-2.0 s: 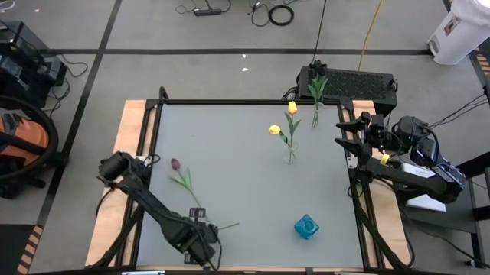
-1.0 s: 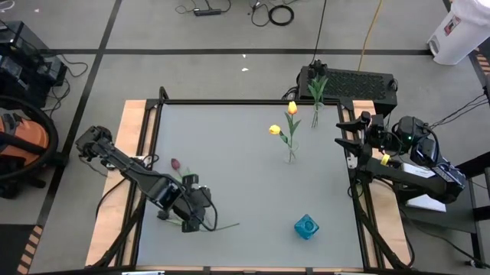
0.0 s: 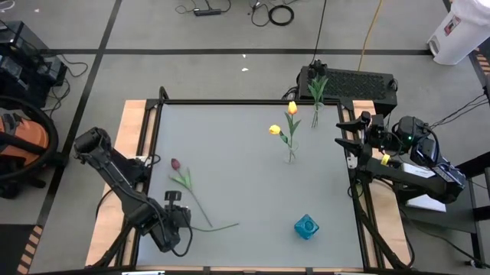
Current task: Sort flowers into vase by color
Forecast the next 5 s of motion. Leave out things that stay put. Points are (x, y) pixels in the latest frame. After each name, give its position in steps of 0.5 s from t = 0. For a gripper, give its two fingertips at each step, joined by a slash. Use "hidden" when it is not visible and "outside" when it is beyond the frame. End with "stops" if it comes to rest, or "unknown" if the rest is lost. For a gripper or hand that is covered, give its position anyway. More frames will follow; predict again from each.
robot's left gripper: (183, 217)/(182, 222) (181, 220)/(179, 226) (182, 220)/(180, 225) (184, 221)/(182, 226) (190, 219)/(189, 224) (195, 219)/(193, 224) (192, 221)/(192, 226) (188, 220)/(188, 226) (186, 220)/(186, 226) (184, 219)/(184, 222) (184, 221)/(184, 221)

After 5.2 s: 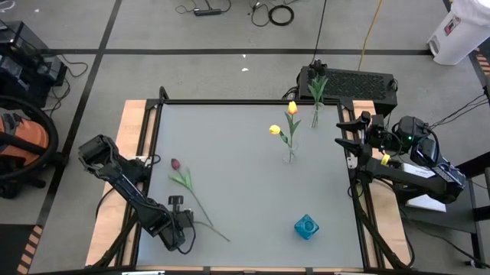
black tulip: (188, 224) (181, 228) (186, 221) (200, 206) (215, 183) (226, 168) (236, 156) (245, 153) (252, 152) (255, 152) (253, 145)
robot's left gripper: (184, 221)/(184, 222) (179, 224)/(179, 224) (186, 218)/(186, 218) (204, 201)/(204, 202) (217, 180)/(218, 180) (226, 163)/(226, 164) (237, 151)/(237, 151) (249, 149)/(249, 150) (252, 149)/(252, 149) (256, 149)/(257, 150) (256, 145)/(256, 145)

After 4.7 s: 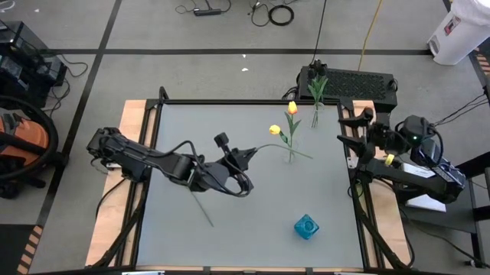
black tulip: (256, 152) (251, 140) (247, 128) (247, 117) (255, 116) (261, 131) (270, 147) (271, 147) (271, 140) (270, 138) (267, 144)
robot's left gripper: (257, 148)/(257, 149) (253, 140)/(254, 141) (242, 124)/(242, 125) (244, 115)/(244, 116) (252, 116)/(253, 117) (258, 131)/(258, 131) (268, 147)/(268, 148) (270, 147)/(270, 148) (270, 136)/(271, 137) (269, 138)/(269, 139) (265, 146)/(265, 146)
robot's right gripper: (337, 137)/(337, 121) (326, 138)/(328, 120) (333, 134)/(336, 114) (335, 129)/(338, 108) (319, 131)/(319, 110) (312, 154)/(306, 132) (302, 170)/(293, 148) (297, 162)/(294, 141) (295, 142)/(295, 128) (294, 136)/(293, 129) (290, 141)/(290, 133)

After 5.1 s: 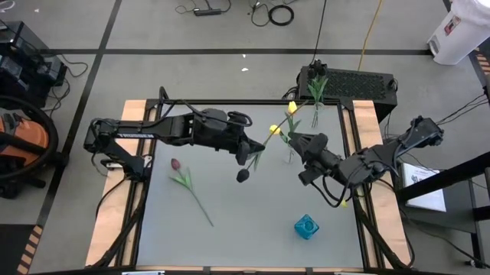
black tulip: (266, 145) (265, 155) (266, 166) (268, 167) (269, 167) (269, 167) (270, 167) (270, 168) (274, 172) (279, 168) (303, 154)
robot's left gripper: (264, 146)/(264, 147) (264, 155)/(264, 155) (264, 167)/(264, 168) (267, 170)/(267, 170) (267, 170)/(267, 170) (267, 170)/(267, 170) (267, 170)/(267, 170) (268, 170)/(268, 171) (269, 175)/(269, 177) (270, 179)/(269, 182) (257, 164)/(256, 168)
robot's right gripper: (289, 142)/(289, 134) (277, 153)/(273, 148) (274, 154)/(272, 148) (274, 155)/(272, 148) (274, 155)/(272, 148) (273, 154)/(273, 150) (274, 152)/(274, 152) (275, 152)/(275, 152) (276, 158)/(276, 158) (286, 154)/(286, 154) (304, 146)/(304, 146)

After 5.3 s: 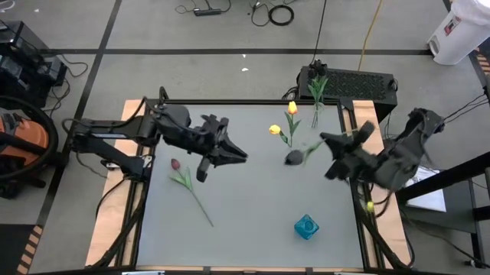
black tulip: (320, 144) (364, 127) (385, 98) (381, 106) (376, 114) (372, 121) (366, 121) (361, 122) (364, 115) (370, 107) (359, 112)
robot's left gripper: (248, 156)/(247, 160) (244, 147)/(244, 151) (237, 144)/(237, 149) (229, 143)/(230, 147) (214, 145)/(215, 149) (194, 146)/(196, 150) (195, 152)/(197, 156) (198, 155)/(199, 158) (199, 156)/(200, 160) stops
robot's right gripper: (322, 134)/(322, 134) (344, 114)/(344, 114) (364, 97)/(364, 97) (362, 107)/(362, 107) (358, 116)/(358, 116) (352, 121)/(352, 121) (344, 124)/(344, 124) (337, 119)/(337, 119) (349, 102)/(349, 102) (355, 95)/(355, 95) (346, 105)/(346, 105)

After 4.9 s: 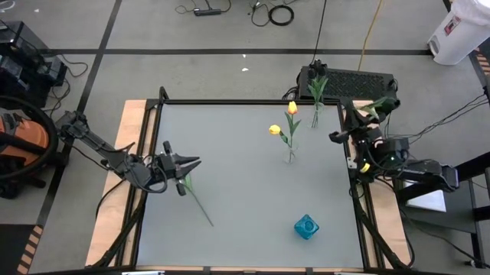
black tulip: (360, 112) (359, 107) (356, 96) (345, 84) (339, 82) (343, 90) (345, 91) (341, 86) (335, 83) stops
robot's right gripper: (348, 104)/(348, 104) (349, 102)/(349, 102) (350, 91)/(350, 91) (335, 78)/(335, 78) (328, 78)/(328, 78) (336, 90)/(336, 90) (335, 85)/(335, 85) (331, 82)/(331, 82) (324, 81)/(324, 81) stops

